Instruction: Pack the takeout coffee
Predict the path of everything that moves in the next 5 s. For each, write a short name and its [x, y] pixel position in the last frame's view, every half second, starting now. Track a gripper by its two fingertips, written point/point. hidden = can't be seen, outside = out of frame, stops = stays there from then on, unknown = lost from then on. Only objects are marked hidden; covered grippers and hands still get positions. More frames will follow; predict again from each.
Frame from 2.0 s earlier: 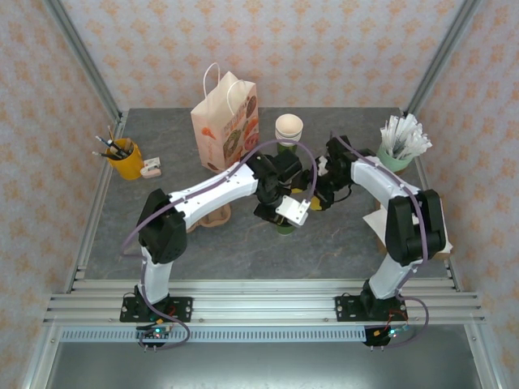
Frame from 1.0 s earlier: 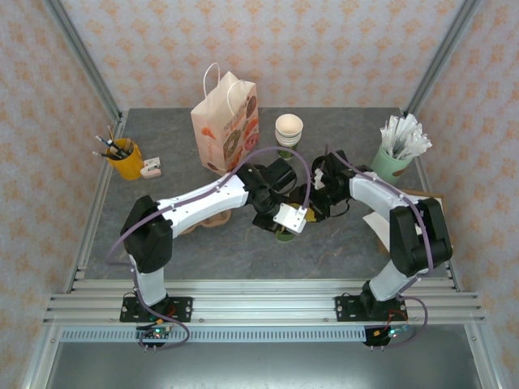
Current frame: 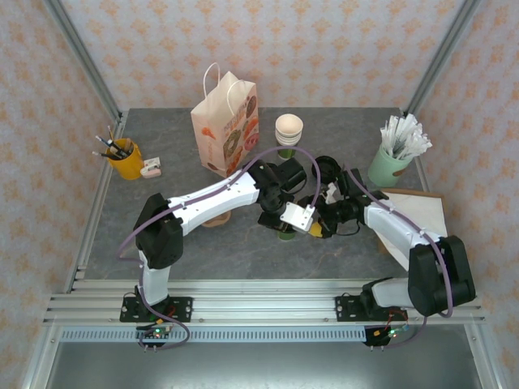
green paper coffee cup: [288, 224] [289, 223] [289, 223] [289, 223] [289, 223] [289, 223] [290, 222] [295, 216] [315, 202] [340, 177] [341, 155]
black plastic lid: [290, 217] [290, 216] [290, 216] [290, 216] [290, 216] [290, 216] [291, 215] [296, 208] [317, 193] [341, 168] [343, 145]
black plastic lid: [325, 169] [325, 169] [325, 169] [325, 169] hidden hidden [325, 169] hidden [325, 169] [323, 165] [317, 154]
robot's left gripper: [284, 226]/[284, 226] [287, 221]/[284, 230] [286, 213]/[283, 225] [261, 172]/[273, 205] [194, 170]/[229, 179] [167, 177]/[204, 177] [161, 180]/[197, 178] [160, 182]/[196, 180] [158, 182]/[195, 179] [155, 183]/[192, 177] [153, 184]/[189, 178]
robot's right gripper: [294, 215]/[306, 229] [297, 215]/[307, 226] [298, 215]/[309, 225] [301, 210]/[324, 226] [290, 213]/[317, 209] [285, 225]/[305, 208] [286, 224]/[306, 206] [284, 221]/[300, 210] [308, 200]/[328, 196] [335, 171]/[355, 176] [337, 143]/[355, 151]

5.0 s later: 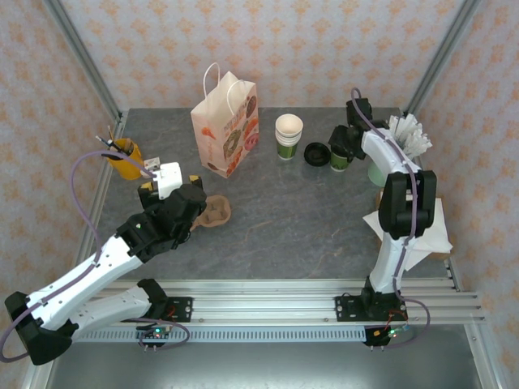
brown pulp cup carrier: [197, 216] [197, 216] [197, 216] [206, 220] [215, 224] [225, 229] [225, 229] [226, 230] [235, 232] [266, 210] [294, 181]
robot's left gripper: [153, 184]/[189, 178] [142, 189]/[178, 179] [150, 164]/[180, 146] [150, 196]/[178, 183] [183, 209]/[209, 199] [205, 207]/[231, 199] [150, 220]/[173, 201] [149, 228]/[173, 208] [139, 214]/[164, 193] [156, 166]/[181, 145] [199, 118]/[216, 101]
robot's right gripper: [337, 142]/[355, 151] [335, 138]/[358, 150] [337, 121]/[365, 134] [281, 184]/[310, 186] [264, 202]/[291, 200] [260, 211]/[288, 207] [201, 232]/[229, 228] [216, 233]/[240, 230] [229, 237]/[238, 235] [261, 218]/[265, 217] [293, 183]/[296, 182]

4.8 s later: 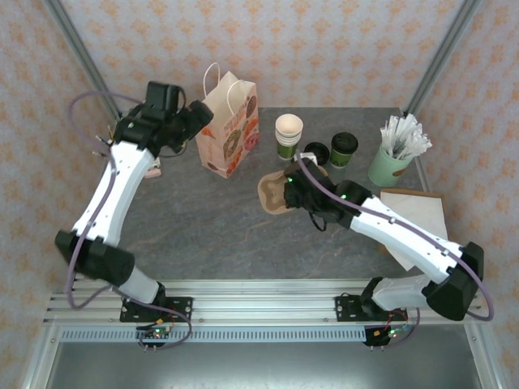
brown pulp cup carrier: [292, 187] [296, 171] [308, 178] [307, 173] [308, 165] [334, 148] [331, 161] [334, 160] [336, 162] [338, 164] [322, 160]
printed paper bag with handles: [226, 126] [229, 127] [225, 128] [224, 128] [243, 151] [262, 197] [266, 206] [271, 208] [274, 209] [277, 211] [282, 194]
robot's left gripper: [186, 136]/[206, 116] [197, 125]/[214, 110] [184, 131]/[207, 114] [192, 141]/[212, 127] [209, 141]/[209, 141] [222, 180]/[236, 177] [212, 137]/[238, 155] [277, 141]/[282, 160] [262, 142]/[266, 163] [283, 164]/[283, 178] [282, 154]/[282, 155]
robot's right gripper: [291, 188]/[295, 188] [294, 170]/[298, 170] [307, 176]/[310, 175] [306, 170]/[309, 169] [300, 169]/[303, 168] [330, 144]/[333, 145] [328, 160]/[331, 161] [331, 158]/[333, 159] [336, 160]/[338, 161] [335, 161]/[337, 162] [316, 156]/[318, 157]

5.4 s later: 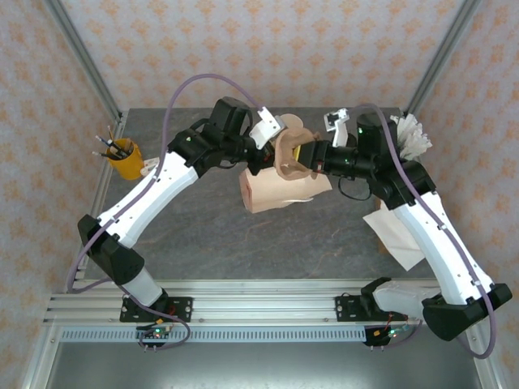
brown pulp cup carrier: [301, 154] [301, 182] [302, 186] [302, 190] [303, 192] [305, 192] [306, 193] [304, 196] [303, 192] [304, 191] [315, 196]
printed paper bag with handles: [284, 183] [285, 183] [289, 182] [292, 181] [294, 180] [295, 179] [296, 178] [300, 184] [303, 180] [301, 181] [295, 194]
robot's left gripper: [282, 155]/[282, 155] [282, 148]/[282, 148] [296, 153]/[296, 153] [300, 152]/[300, 152] [301, 148]/[301, 148] [303, 150]/[304, 150] [301, 144]/[301, 144] [309, 150]/[309, 149] [308, 148]/[309, 148] [312, 146]/[312, 146] [326, 149]/[326, 149]
robot's right gripper: [295, 153]/[296, 154] [299, 183]/[301, 183] [308, 183]/[310, 183] [305, 188]/[307, 187] [298, 184]/[301, 184] [297, 176]/[300, 176] [306, 189]/[308, 188] [301, 195]/[304, 194] [303, 191]/[305, 190] [302, 183]/[304, 182] [311, 196]/[313, 196]

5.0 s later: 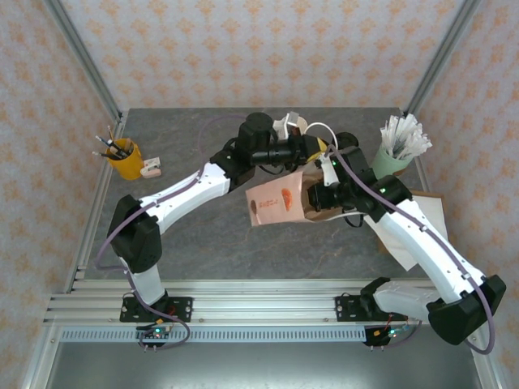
brown pulp cup carrier: [315, 196] [307, 203] [294, 202] [293, 200] [291, 199] [289, 198] [289, 198] [289, 198] [289, 198] hidden hidden
robot's left gripper: [326, 149]/[326, 149] [318, 152]/[318, 152] [306, 151]/[307, 151] [293, 150]/[294, 149] [285, 146]/[286, 145] [243, 150]/[265, 158] [287, 190]/[291, 210] [285, 203]/[286, 208] [287, 201]/[287, 201] [284, 195]/[284, 195] [292, 197]/[292, 197]
robot's right gripper: [311, 196]/[313, 195] [303, 207]/[306, 207] [295, 198]/[298, 198] [292, 205]/[294, 204] [288, 200]/[290, 200] [287, 201]/[289, 201] [285, 199]/[288, 199] [284, 199]/[287, 200] [285, 198]/[287, 198] [290, 208]/[293, 207] [293, 217]/[298, 217]

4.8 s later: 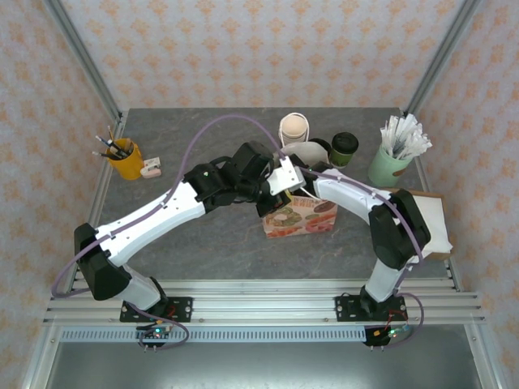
brown pulp cup carrier: hidden hidden [293, 207] [293, 208] [293, 207] [293, 201] [294, 207] [297, 210] [304, 216] [301, 212] [298, 207]
printed paper bag with handles: [298, 193] [299, 189] [293, 192] [289, 198] [288, 198] [290, 189] [289, 199] [293, 205] [301, 208] [297, 202] [297, 194]
robot's left gripper: [290, 197]/[290, 197] [297, 199]/[297, 199] [281, 170]/[293, 192] [241, 147]/[264, 158] [263, 155]/[265, 156] [258, 156]/[259, 156] [265, 155]/[266, 155] [271, 157]/[271, 157] [281, 161]/[282, 161] [284, 154]/[284, 155] [290, 147]/[291, 147]
robot's right gripper: [295, 214]/[297, 213] [284, 210]/[297, 210] [277, 199]/[298, 197] [274, 204]/[295, 200] [271, 202]/[296, 195] [267, 195]/[293, 189] [265, 201]/[287, 189] [268, 199]/[292, 186] [278, 206]/[300, 191] [280, 208]/[301, 191] [284, 203]/[309, 190]

